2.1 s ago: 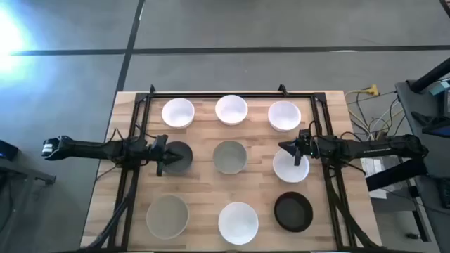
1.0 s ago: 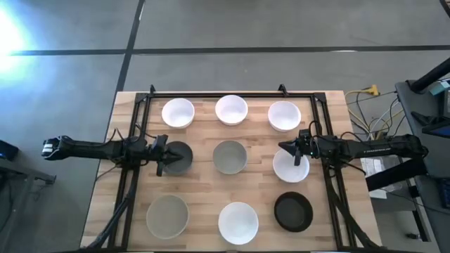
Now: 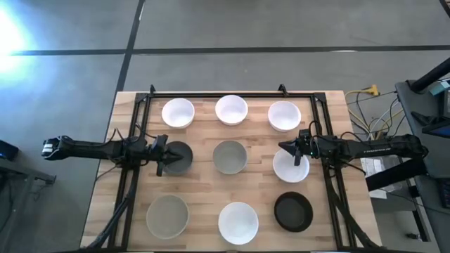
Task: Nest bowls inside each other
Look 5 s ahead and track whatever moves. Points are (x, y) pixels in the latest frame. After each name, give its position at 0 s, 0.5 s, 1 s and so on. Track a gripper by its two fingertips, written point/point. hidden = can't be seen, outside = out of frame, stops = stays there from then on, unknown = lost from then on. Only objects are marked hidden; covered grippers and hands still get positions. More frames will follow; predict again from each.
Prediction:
robot's left gripper: (184, 159)/(184, 159) (184, 159)/(184, 159) (184, 159)/(184, 159) (184, 159)/(184, 159) (183, 144)/(183, 144) (165, 109)/(165, 109) (190, 114)/(190, 114) (187, 112)/(187, 112) (180, 103)/(187, 109) (179, 116)/(189, 119) (180, 118)/(190, 123)
robot's right gripper: (278, 144)/(278, 144) (278, 144)/(278, 144) (279, 139)/(279, 139) (285, 129)/(285, 129) (296, 116)/(295, 116) (303, 98)/(303, 98) (262, 99)/(262, 99) (251, 107)/(251, 107) (252, 109)/(252, 109) (251, 111)/(251, 111) (250, 113)/(250, 112)

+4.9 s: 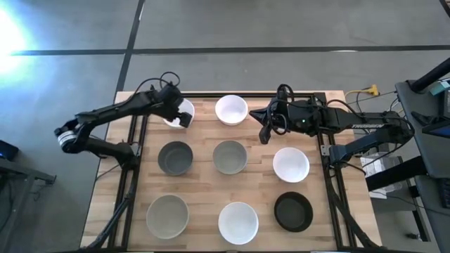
white bowl: (178, 113) (178, 113) (178, 113) (177, 112) (176, 112) (181, 107) (207, 92) (220, 100) (228, 102) (230, 105) (231, 108)
robot's left gripper: (180, 116)/(190, 121) (180, 123)/(189, 129) (184, 120)/(188, 122) (185, 123)/(187, 124) (186, 123)/(186, 123) (190, 114)/(190, 114) (211, 109)/(211, 109) (224, 112)/(224, 112) (231, 115)/(231, 115) (233, 119)/(233, 119) (232, 118)/(232, 122)
robot's right gripper: (250, 113)/(250, 112) (250, 113)/(250, 112) (250, 113)/(250, 112) (250, 112)/(250, 112) (250, 112)/(250, 112) (250, 112)/(250, 112) (250, 112)/(250, 112) (254, 114)/(254, 113) (265, 114)/(265, 113) stops

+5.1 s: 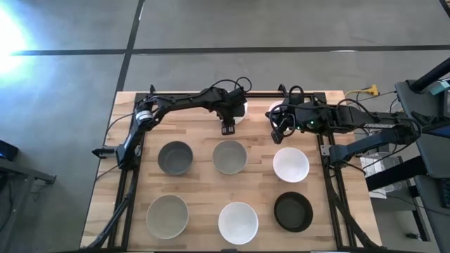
robot's left gripper: (232, 117)/(232, 123) (237, 110)/(239, 115) (238, 111)/(238, 111) (237, 116)/(237, 116) (238, 112)/(238, 112) (237, 103)/(237, 103) (219, 113)/(219, 113) (206, 120)/(206, 120) stops
robot's right gripper: (266, 114)/(266, 114) (266, 115)/(266, 114) (266, 115)/(266, 114) (266, 115)/(266, 114) (266, 114)/(266, 114) (276, 120)/(277, 120) (272, 121)/(277, 118) (272, 133)/(278, 129) (272, 134)/(275, 131) (266, 126)/(266, 126) (267, 126)/(269, 124)

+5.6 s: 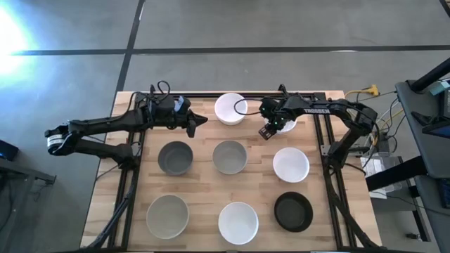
white bowl: (281, 117) (278, 115) (262, 102) (245, 90) (241, 94) (237, 99) (234, 103) stops
robot's left gripper: (208, 119)/(208, 119) (209, 119)/(209, 119) (209, 119)/(209, 119) (200, 114)/(200, 114) (184, 115)/(184, 115) (183, 115)/(183, 115) (186, 115)/(186, 115) (188, 114)/(188, 114) stops
robot's right gripper: (269, 133)/(271, 131) (266, 128)/(266, 128) (255, 105)/(255, 105) (237, 108)/(237, 108) (227, 116)/(227, 116) (227, 119)/(227, 119) (225, 113)/(227, 109) (214, 100)/(214, 100) (218, 107)/(218, 107) (219, 108)/(219, 108) (223, 110)/(223, 110)

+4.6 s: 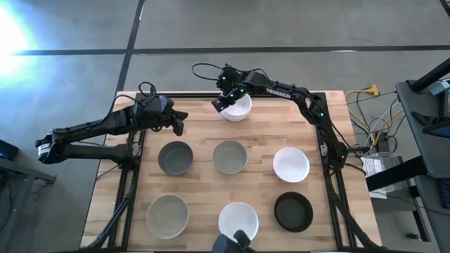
white bowl: (291, 165) (291, 165) (291, 165) (291, 165) (291, 165) (291, 165) (291, 165) (281, 170) (261, 148) (245, 125) (238, 100)
robot's left gripper: (188, 114)/(188, 114) (190, 113)/(190, 113) (194, 120)/(194, 120) (199, 129)/(199, 129) (205, 130)/(205, 130) stops
robot's right gripper: (218, 106)/(218, 106) (221, 108)/(221, 108) (223, 108)/(223, 108) (252, 120)/(252, 120) (290, 142)/(291, 141) (301, 156)/(308, 152) (297, 161)/(304, 157) (288, 161)/(289, 161) (275, 157)/(275, 157) (255, 117)/(255, 117) (247, 101)/(247, 101)

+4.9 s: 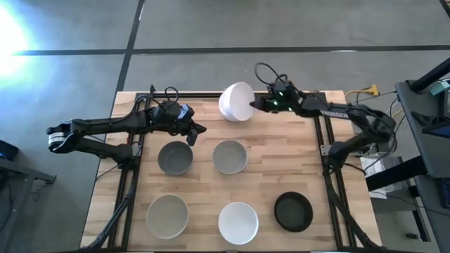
robot's left gripper: (207, 129)/(207, 129) (207, 129)/(207, 129) (207, 129)/(207, 129) (207, 129)/(207, 129) (207, 129)/(207, 129) (207, 129)/(207, 129) (207, 129)/(207, 129) (207, 139)/(207, 139) (201, 170)/(201, 170) (219, 185)/(219, 185) (228, 197)/(230, 202)
robot's right gripper: (249, 104)/(249, 104) (246, 95)/(246, 95) (249, 97)/(249, 97) (248, 95)/(251, 94) (249, 91)/(250, 91) (251, 97)/(251, 97) (249, 88)/(249, 88) (249, 101)/(249, 101) (261, 131)/(261, 131) (268, 148)/(268, 148) (275, 155)/(275, 155)

